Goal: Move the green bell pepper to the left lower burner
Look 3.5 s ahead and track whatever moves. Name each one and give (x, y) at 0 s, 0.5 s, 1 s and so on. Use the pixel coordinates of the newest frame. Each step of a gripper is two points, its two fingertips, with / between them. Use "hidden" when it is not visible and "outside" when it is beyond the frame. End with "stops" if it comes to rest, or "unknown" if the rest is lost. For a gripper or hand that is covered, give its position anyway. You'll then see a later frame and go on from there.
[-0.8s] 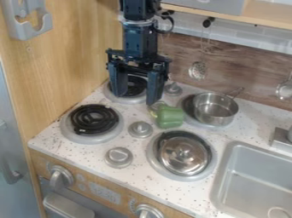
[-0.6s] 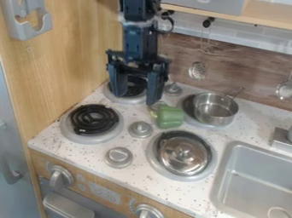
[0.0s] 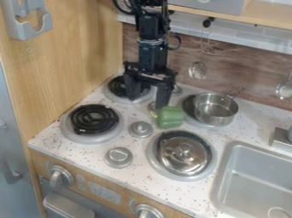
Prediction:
green bell pepper: (168, 117) (168, 117) (166, 118) (165, 119) (163, 120) (143, 97) (108, 98) (90, 107)
black robot gripper: (133, 100)/(160, 108) (143, 92)/(162, 102) (146, 102)/(164, 112) (149, 112)/(167, 122) (152, 122)/(169, 132) (130, 102)/(153, 109) (95, 103)/(120, 109) (77, 114)/(103, 118)

